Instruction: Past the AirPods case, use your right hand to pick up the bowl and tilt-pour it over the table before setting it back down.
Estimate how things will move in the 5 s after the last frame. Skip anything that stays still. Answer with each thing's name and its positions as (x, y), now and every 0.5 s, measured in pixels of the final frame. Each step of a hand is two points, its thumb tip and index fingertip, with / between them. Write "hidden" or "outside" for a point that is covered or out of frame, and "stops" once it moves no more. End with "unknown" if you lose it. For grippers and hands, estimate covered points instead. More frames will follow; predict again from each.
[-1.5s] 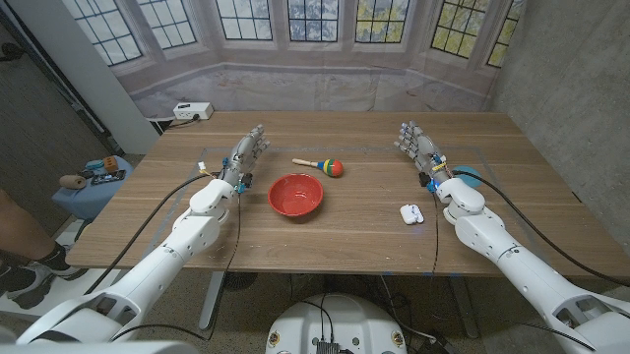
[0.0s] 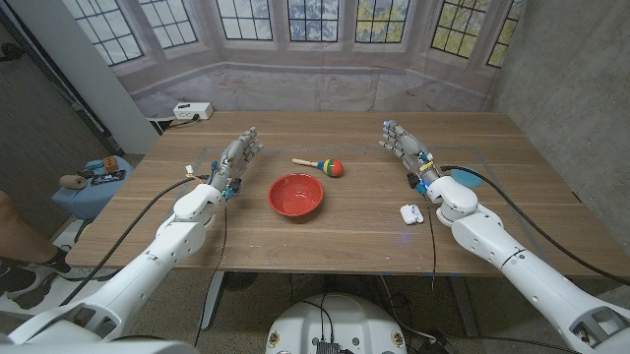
right robot hand: (392, 122)/(385, 123) (382, 121)/(376, 123) (372, 121)/(368, 124) (360, 126)/(358, 129) (346, 129)/(346, 134) (335, 133)/(336, 138) (324, 141)/(328, 147) (313, 150)/(321, 156) (309, 156)/(319, 161) (309, 162)/(319, 166) (309, 169)/(319, 170)

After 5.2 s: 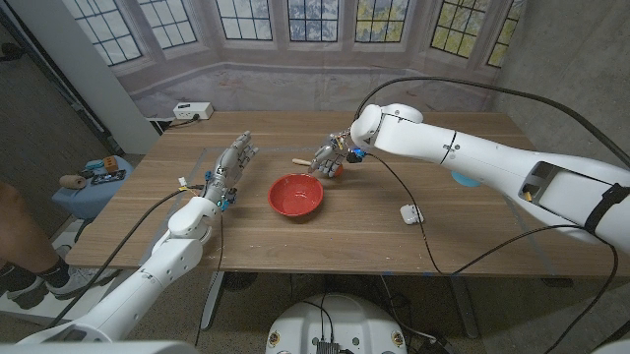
right robot hand: (309, 171)/(319, 172) (306, 172)/(316, 174) (303, 173)/(312, 175) (301, 176)/(310, 177) (302, 180)/(310, 179) (303, 183)/(311, 180) stops

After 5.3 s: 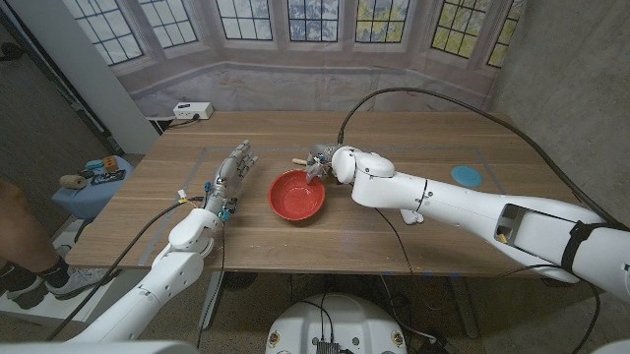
red bowl: (296, 195) (297, 190) (296, 185) (292, 178) (289, 169) (289, 165) (289, 162) (288, 158) (286, 157) (287, 155) (290, 152)
right robot hand: (308, 182)/(313, 177) (308, 177)/(312, 171) (307, 171)/(311, 164) (304, 163)/(307, 155) (301, 154)/(305, 145) (301, 149)/(304, 140) (300, 144)/(302, 135) (299, 140)/(301, 132) (298, 138)/(300, 128) (299, 137)/(302, 127) (302, 135)/(305, 125)

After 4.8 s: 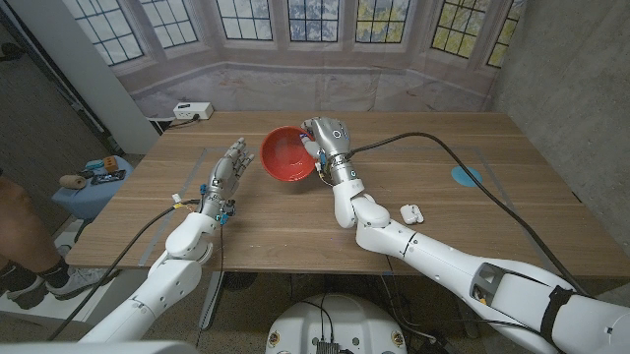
red bowl: (288, 153) (292, 150) (295, 148) (299, 146) (302, 144) (304, 146) (305, 149) (304, 153) (303, 157) (303, 160) (304, 165)
right robot hand: (300, 136)/(303, 126) (304, 133)/(307, 123) (308, 132)/(311, 122) (312, 130)/(314, 120) (315, 127)/(317, 117) (317, 130)/(318, 120) (318, 133)/(319, 123) (317, 136)/(318, 127) (316, 139)/(318, 130) (316, 144)/(318, 134) (316, 148)/(319, 138)

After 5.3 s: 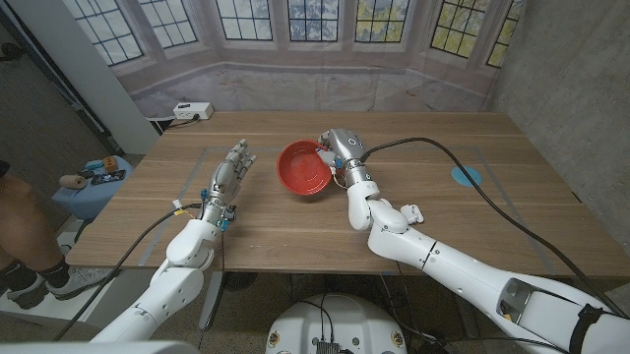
red bowl: (304, 167) (303, 171) (303, 175) (301, 178) (300, 184) (300, 188) (301, 191) (301, 195) stops
right robot hand: (316, 150)/(320, 141) (316, 155)/(319, 146) (316, 160)/(319, 150) (315, 165)/(319, 156) (313, 173)/(317, 163) (313, 178)/(317, 168) (314, 181)/(318, 172) (314, 184)/(319, 174) stops

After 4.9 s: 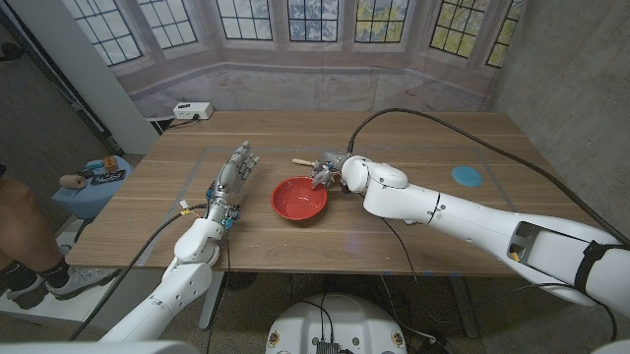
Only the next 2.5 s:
right robot hand: (312, 188)/(318, 177) (310, 188)/(316, 176) (308, 187)/(314, 174) (306, 181)/(312, 171) (302, 174)/(311, 168) (303, 166)/(312, 163)

